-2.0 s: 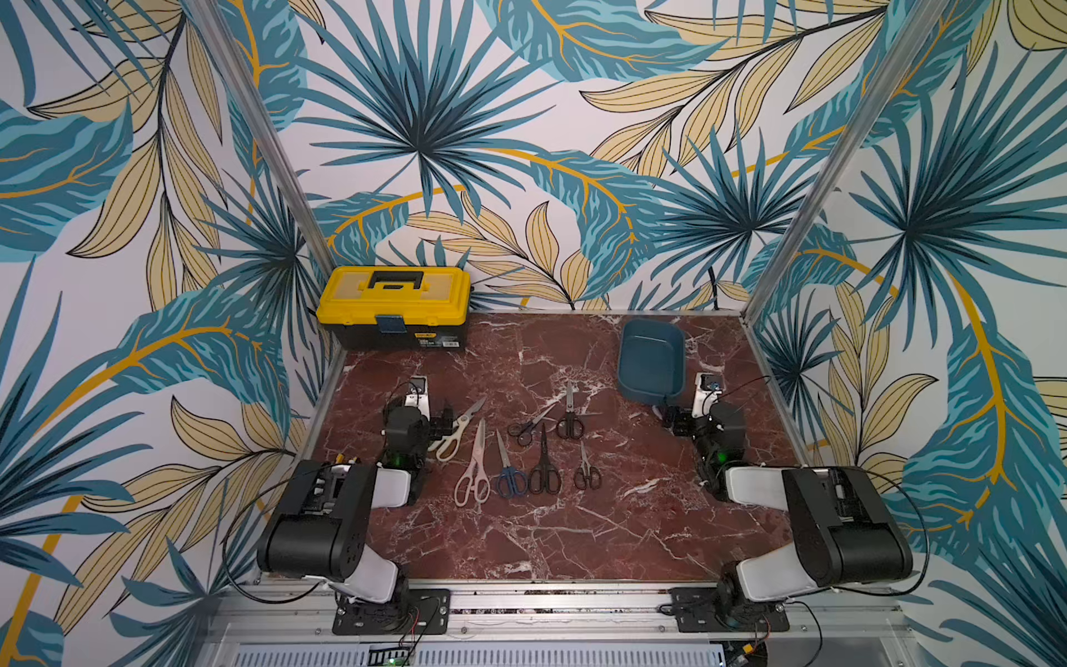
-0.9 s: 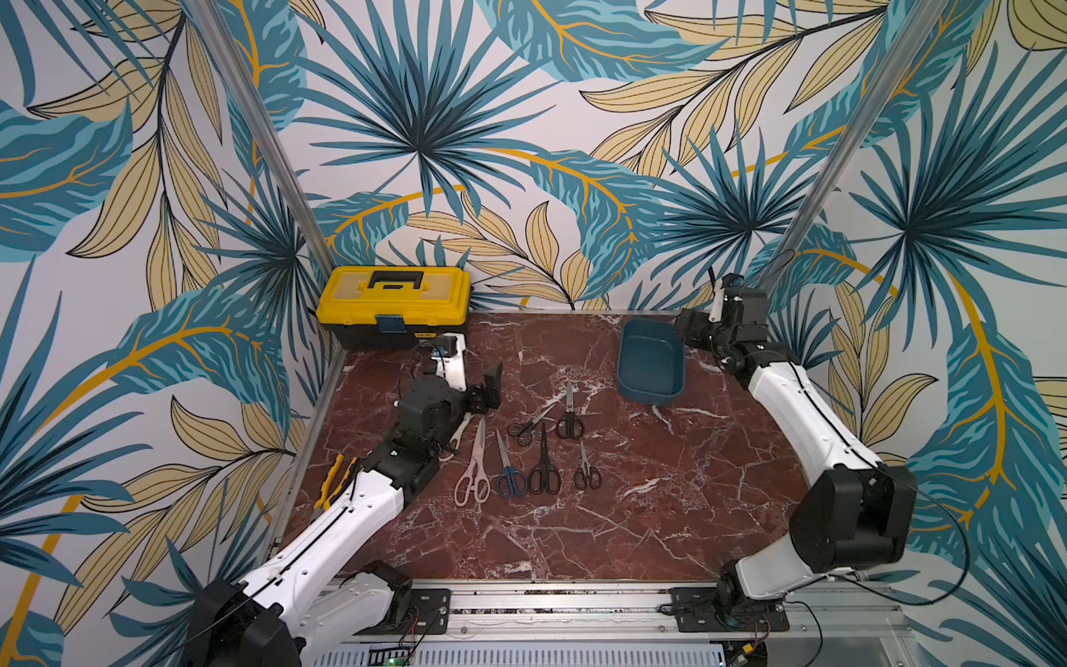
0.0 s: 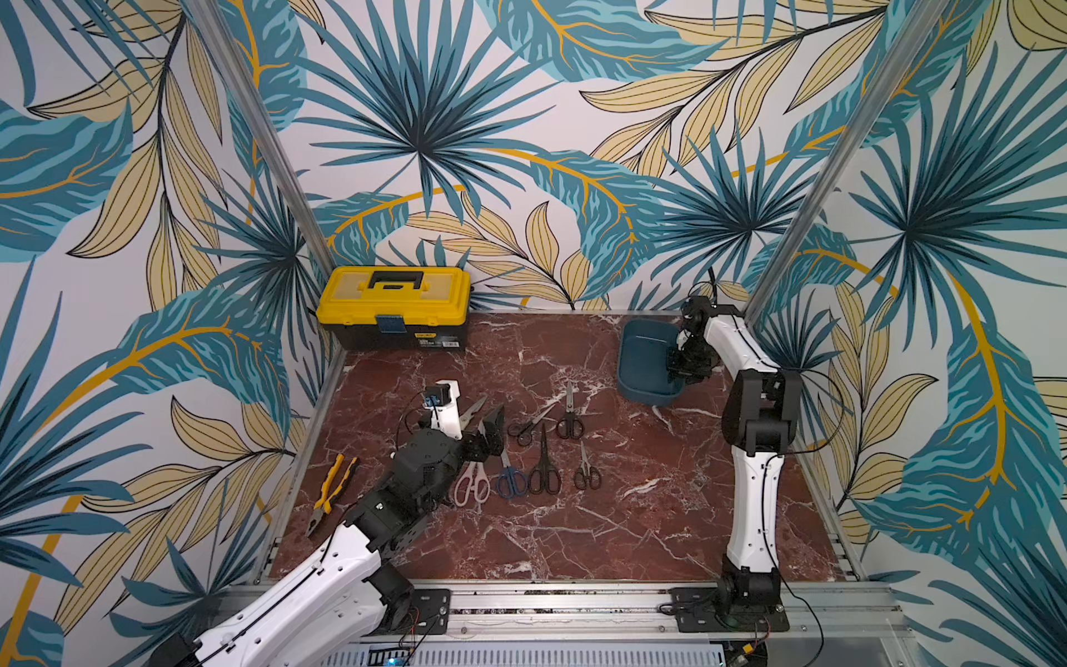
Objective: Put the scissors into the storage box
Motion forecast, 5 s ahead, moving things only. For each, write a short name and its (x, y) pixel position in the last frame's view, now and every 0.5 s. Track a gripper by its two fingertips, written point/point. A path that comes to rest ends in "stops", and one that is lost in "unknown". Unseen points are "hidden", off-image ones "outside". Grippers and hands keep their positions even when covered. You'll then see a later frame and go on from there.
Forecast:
teal storage box: (652, 362) (649, 385) (639, 411) (634, 425) stops
black-handled scissors with silver blades: (570, 417) (570, 417) (570, 417) (570, 417) (570, 417) (570, 417) (570, 417) (570, 417) (570, 417) (570, 417) (573, 393)
left gripper: (487, 419)/(504, 405) (487, 420)/(505, 407) (483, 426)/(502, 416) (482, 429)/(499, 421) (482, 430)/(499, 423) (486, 436)/(501, 432) (493, 448)/(505, 451) (496, 464)/(505, 473) (494, 471)/(502, 481) stops
right gripper: (670, 370)/(685, 377) (677, 400)/(685, 404) (670, 430)/(678, 432) (665, 444)/(673, 446) (658, 426)/(670, 430) (618, 405)/(632, 411) (564, 419)/(581, 423) (558, 426)/(577, 426) (561, 430)/(574, 430) (563, 430)/(572, 430) (567, 405)/(576, 406)

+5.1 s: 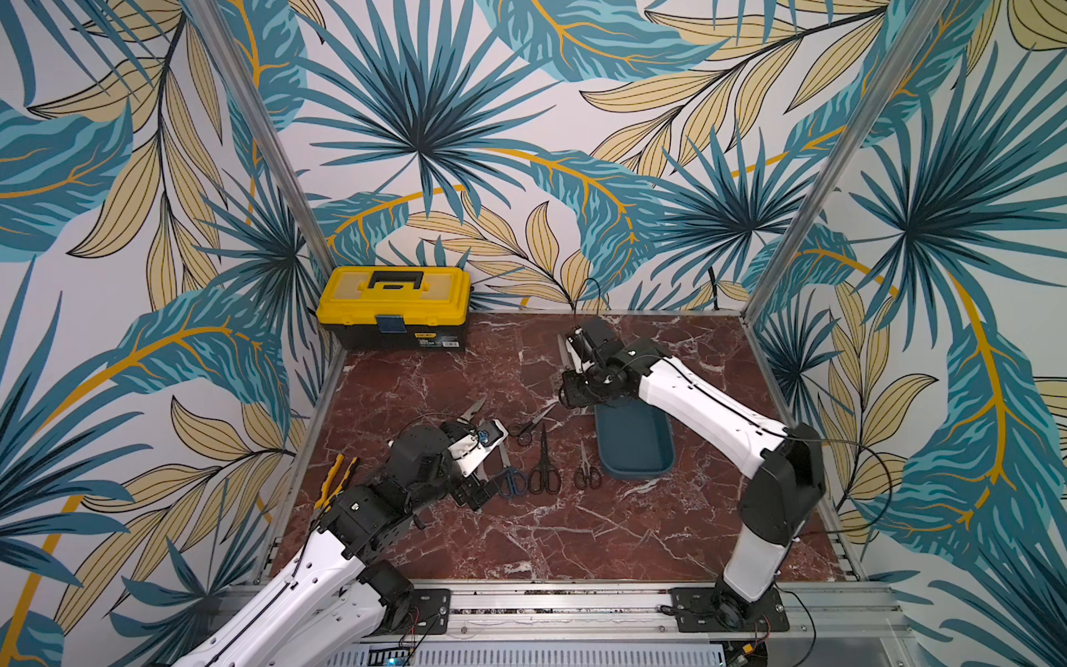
black-handled scissors with silver blades: (574, 387) (605, 415) (624, 437) stops
large all-black scissors: (544, 465) (544, 465) (544, 465) (544, 465) (544, 465) (544, 465) (548, 459) (571, 427) (594, 395) (628, 425) (635, 444)
right gripper: (568, 399)/(577, 400) (603, 425)/(611, 425) (622, 443)/(634, 443) (604, 450)/(621, 451) (565, 461)/(583, 462) (536, 476)/(554, 476) (542, 471)/(555, 471) (568, 440)/(578, 440) (594, 409)/(602, 409) (627, 432)/(635, 432) (627, 444)/(640, 444)

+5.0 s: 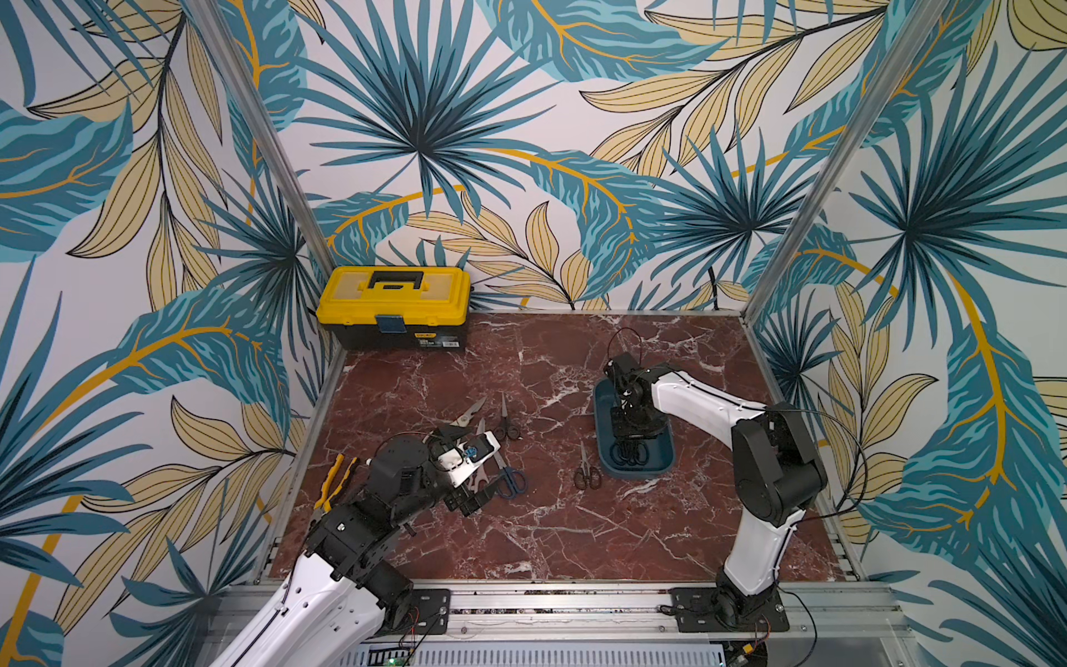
small dark grey scissors: (587, 470) (587, 470) (587, 470) (586, 469) (582, 466) (577, 460) (577, 456) (582, 442) (613, 435) (636, 434) (634, 444)
right gripper: (627, 444)/(640, 444) (593, 460)/(613, 460) (573, 477)/(592, 476) (575, 477)/(591, 476) (574, 473)/(586, 472) (570, 467)/(580, 467) (570, 462)/(580, 462) (577, 448)/(587, 448) (610, 437)/(618, 437) (632, 432)/(642, 432) (626, 435)/(643, 435)

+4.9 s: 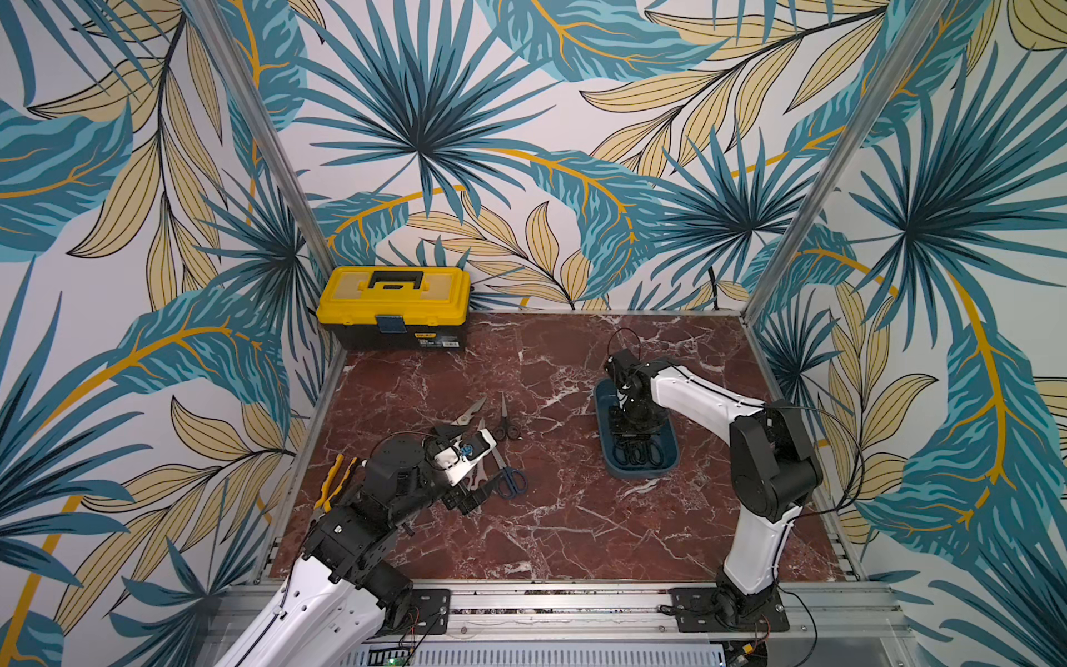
black-handled scissors with silver blades: (625, 442) (624, 441) (622, 440) (615, 440) (607, 440) stops
blue-handled scissors: (509, 472) (509, 472) (509, 472) (509, 472) (509, 472) (509, 472) (509, 472) (510, 472) (511, 465) (540, 440) (602, 427)
small black-handled scissors: (507, 422) (507, 422) hidden hidden hidden hidden (512, 420) (526, 414) (532, 405) stops
left gripper: (485, 477)/(493, 487) (489, 464)/(502, 470) (512, 462)/(528, 466) (510, 466)/(528, 470) (505, 471)/(525, 475) (502, 480)/(525, 482) (501, 488)/(526, 490) (505, 487)/(524, 489) (510, 476)/(525, 479) (543, 442)/(555, 446) (602, 423)/(613, 426)
right gripper: (625, 439)/(642, 439) (634, 430)/(652, 431) (657, 429)/(671, 432) (650, 427)/(663, 431) (641, 426)/(654, 429) (636, 430)/(649, 435) (635, 442)/(646, 449) (634, 442)/(645, 449) (634, 441)/(645, 448) (640, 439)/(648, 450) (655, 441)/(660, 457)

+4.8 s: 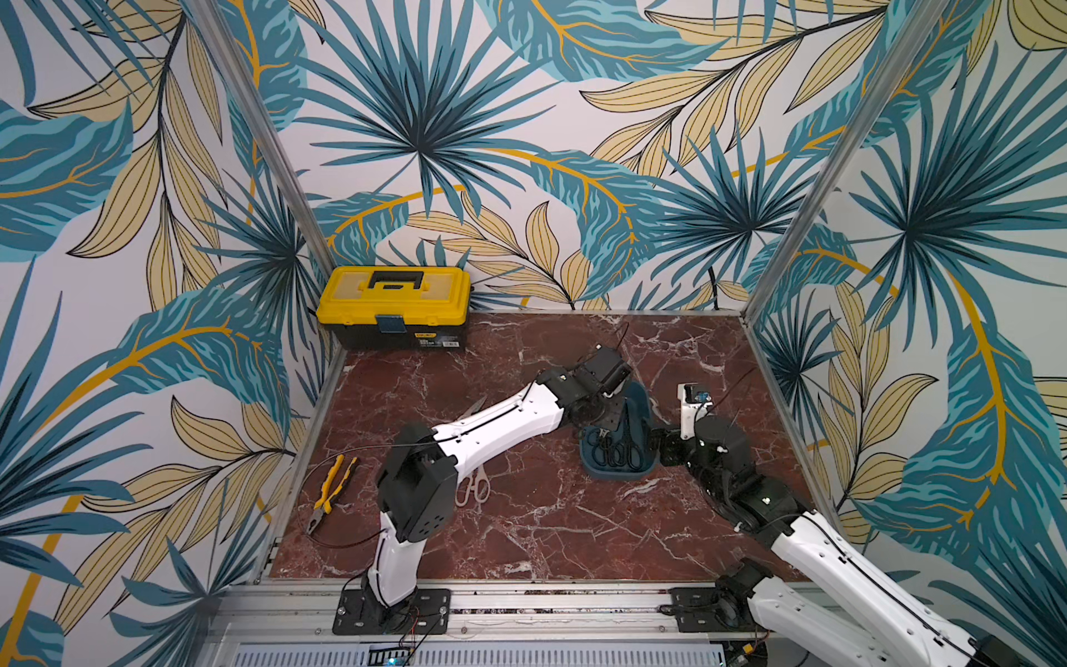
blue-handled scissors: (595, 420) (612, 437) stops
left gripper: (598, 417)/(609, 420) (606, 431)/(619, 433) (603, 429)/(620, 431) (593, 425)/(613, 426) (558, 413)/(576, 415) (530, 404)/(547, 405) stops
right gripper: (652, 440)/(657, 455) (659, 441)/(664, 457) (655, 435)/(660, 452) (650, 431)/(655, 448) (641, 435)/(647, 451) stops

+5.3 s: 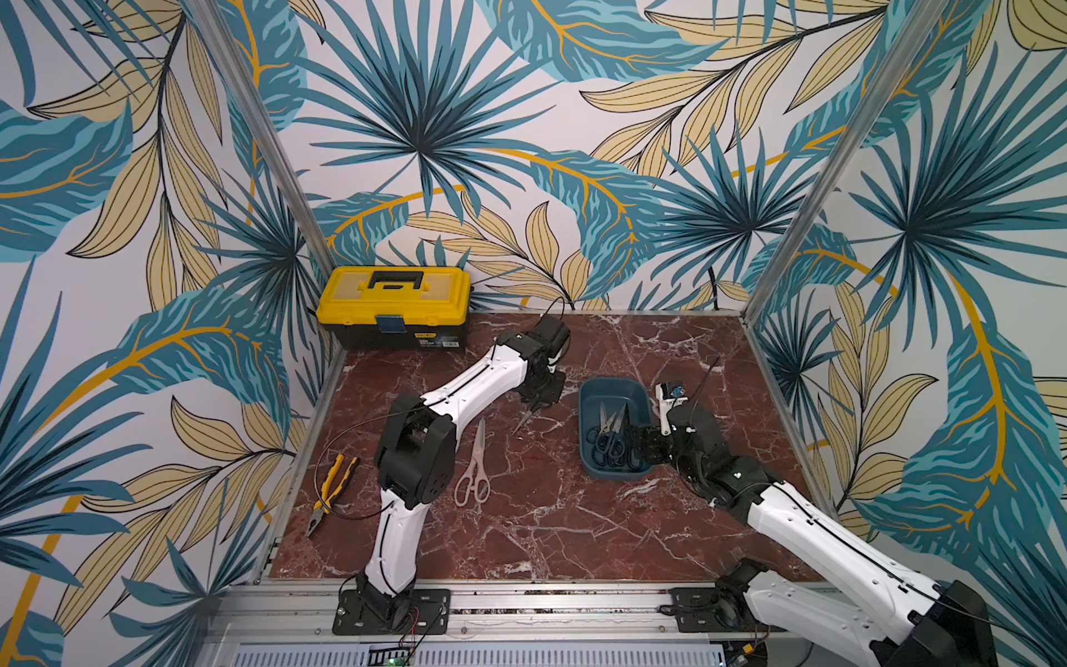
small black-handled scissors: (532, 409) (533, 408) (537, 405) (539, 404) (537, 405) (535, 415) (531, 432) (528, 439) (529, 438) stops
left gripper: (532, 407)/(550, 409) (533, 404)/(548, 405) (535, 402)/(547, 404) (540, 399)/(552, 400) (537, 402)/(550, 404) (535, 411)/(549, 412) (532, 426)/(546, 427) (532, 429)/(545, 431) (533, 433)/(546, 434) stops

